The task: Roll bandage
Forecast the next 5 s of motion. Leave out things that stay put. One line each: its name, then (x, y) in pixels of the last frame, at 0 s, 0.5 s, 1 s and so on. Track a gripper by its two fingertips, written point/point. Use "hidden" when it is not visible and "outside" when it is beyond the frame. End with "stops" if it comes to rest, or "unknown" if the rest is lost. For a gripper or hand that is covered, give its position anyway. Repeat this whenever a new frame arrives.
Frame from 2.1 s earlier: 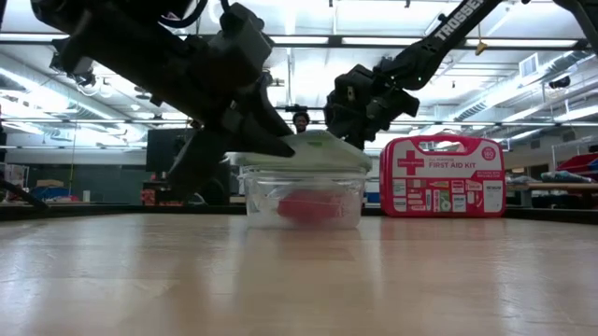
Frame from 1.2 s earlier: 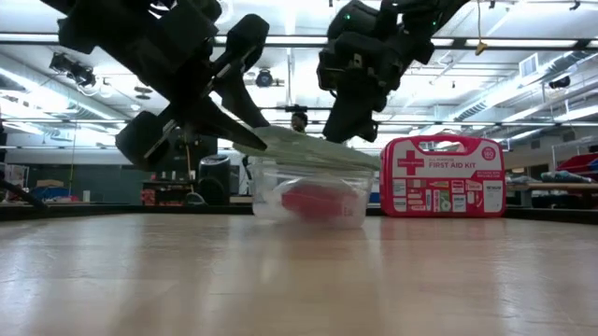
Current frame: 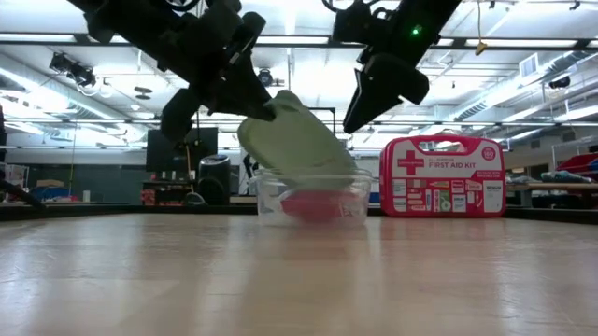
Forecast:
pale green lid: (297, 144) (301, 136) (318, 106) (320, 102) (314, 117) (327, 118) (320, 136) (313, 149) (312, 123) (333, 109) (370, 115)
clear plastic container: (314, 198) (314, 198) (314, 198) (314, 198) (314, 198) (314, 198) (317, 198) (322, 198) (324, 198) (334, 198) (349, 197)
red bandage roll: (319, 205) (319, 205) (318, 204) (318, 204) (318, 204) (318, 204) (322, 206) (328, 206) (330, 206) (339, 206) (353, 206)
robot's left gripper: (278, 112)/(274, 119) (283, 102)/(280, 108) (297, 71)/(295, 76) (299, 64)/(298, 70) (293, 85)/(292, 90) (265, 74)/(264, 79) (256, 88)/(256, 91) (259, 125)/(256, 128) (269, 118)/(268, 123) (247, 126)/(244, 130) (252, 154)/(249, 157)
robot's right gripper: (346, 131)/(345, 126) (384, 141)/(383, 134) (377, 126)/(378, 120) (365, 125)/(366, 119) (364, 136)/(364, 134) (378, 110)/(378, 108) (375, 142)/(374, 138) (367, 154)/(366, 149) (371, 121)/(370, 117) (396, 119)/(396, 117) (438, 128)/(438, 126)

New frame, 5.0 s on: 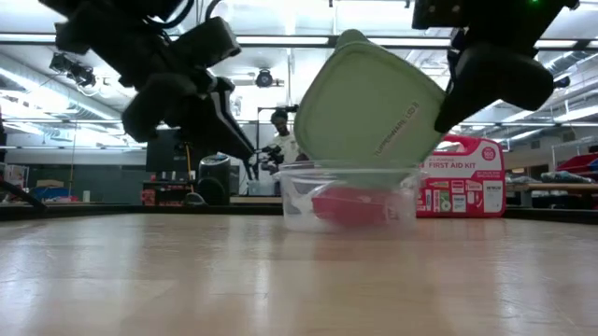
pale green lid: (370, 115) (327, 137) (309, 113) (334, 123) (320, 141) (311, 155) (311, 162) (312, 164) stops
clear plastic container: (349, 197) (340, 199) (320, 198) (320, 198) (315, 198) (312, 198) (311, 197) (312, 197) stops
red bandage roll: (353, 206) (344, 206) (327, 206) (327, 206) (322, 206) stops
robot's left gripper: (252, 154)/(249, 157) (282, 172)/(280, 177) (287, 134)/(287, 139) (272, 113)/(273, 117) (266, 114)/(267, 118) (273, 131)/(272, 134) (279, 157)/(277, 161) stops
robot's right gripper: (438, 128)/(438, 126) (386, 146)/(386, 143) (363, 126)/(363, 124) (386, 123)/(386, 121) (374, 142)/(374, 139) (368, 171)/(366, 164) (362, 177)/(357, 163) (363, 175)/(356, 158) (361, 163)/(354, 147) (365, 167)/(357, 151) (371, 166)/(360, 151)

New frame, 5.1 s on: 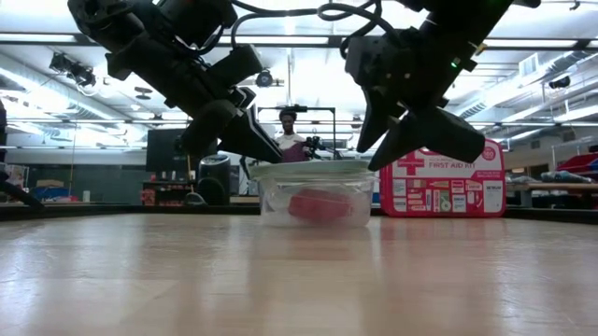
robot's left gripper: (280, 157)/(279, 160) (279, 155)/(279, 159) (257, 143)/(256, 147) (248, 163)/(247, 167) (252, 185)/(251, 189) (256, 182)/(255, 186) (265, 178)/(264, 181) (266, 187)/(265, 191) (258, 187)/(257, 192) (263, 142)/(263, 145) (302, 91)/(300, 90)
robot's right gripper: (371, 167)/(360, 151) (383, 165)/(372, 146) (415, 179)/(408, 164) (409, 188)/(406, 174) (406, 188)/(404, 175) (410, 212)/(410, 200) (388, 213)/(389, 203) (388, 213)/(388, 203) (421, 207)/(419, 197) (397, 156)/(400, 156) (335, 59)/(339, 78)

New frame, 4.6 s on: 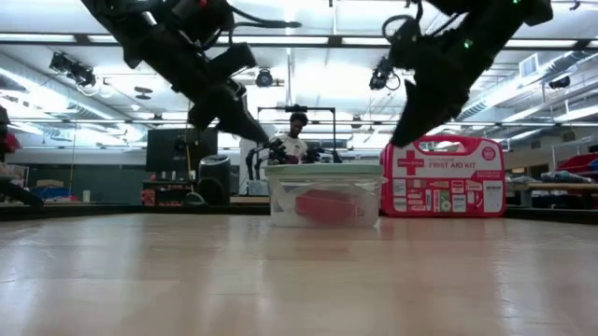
robot's left gripper: (267, 141)/(266, 143) (303, 82)/(301, 81) (297, 120)/(296, 117) (304, 139)/(303, 136) (299, 165)/(299, 164) (299, 175)/(298, 174) stops
robot's right gripper: (393, 144)/(398, 146) (335, 45)/(336, 68) (334, 40)/(332, 65) (318, 41)/(313, 66) (320, 41)/(314, 66) (316, 56)/(312, 79) (296, 33)/(292, 59) (314, 31)/(308, 55) (316, 22)/(309, 46) (315, 30)/(308, 54) (307, 89)/(305, 112)

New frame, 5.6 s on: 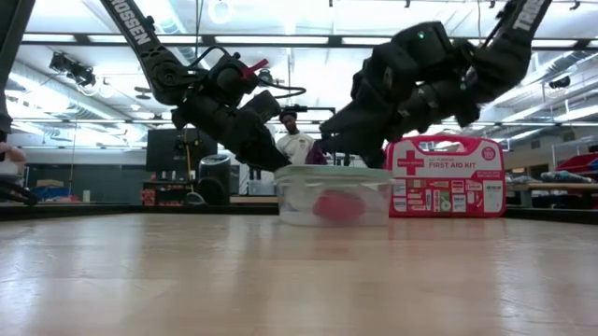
robot's left gripper: (297, 177)/(296, 176) (296, 178)/(296, 177) (296, 178)/(296, 177) (299, 174)/(299, 173) (328, 117)/(328, 111) (329, 103)/(330, 93) (344, 96)/(343, 85) (326, 96)/(323, 86) (313, 38)/(309, 28) (327, 102)/(325, 91) (325, 81)/(323, 70)
robot's right gripper: (320, 129)/(319, 145) (346, 153)/(351, 158) (358, 166)/(363, 171) (371, 177)/(375, 180) (366, 174)/(370, 177) stops

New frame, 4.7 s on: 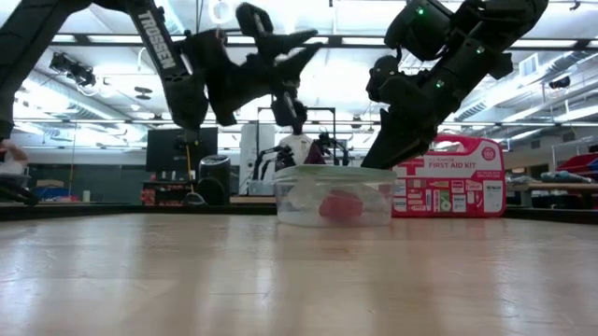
robot's left gripper: (324, 48)/(320, 38) (320, 107)/(318, 97) (325, 55)/(321, 44) (313, 33)/(309, 22) (332, 71)/(329, 59) (333, 62)/(330, 50) (325, 19)/(320, 5) (348, 22)/(343, 9) (344, 73)/(342, 60) (355, 24)/(350, 12) (354, 54)/(350, 41)

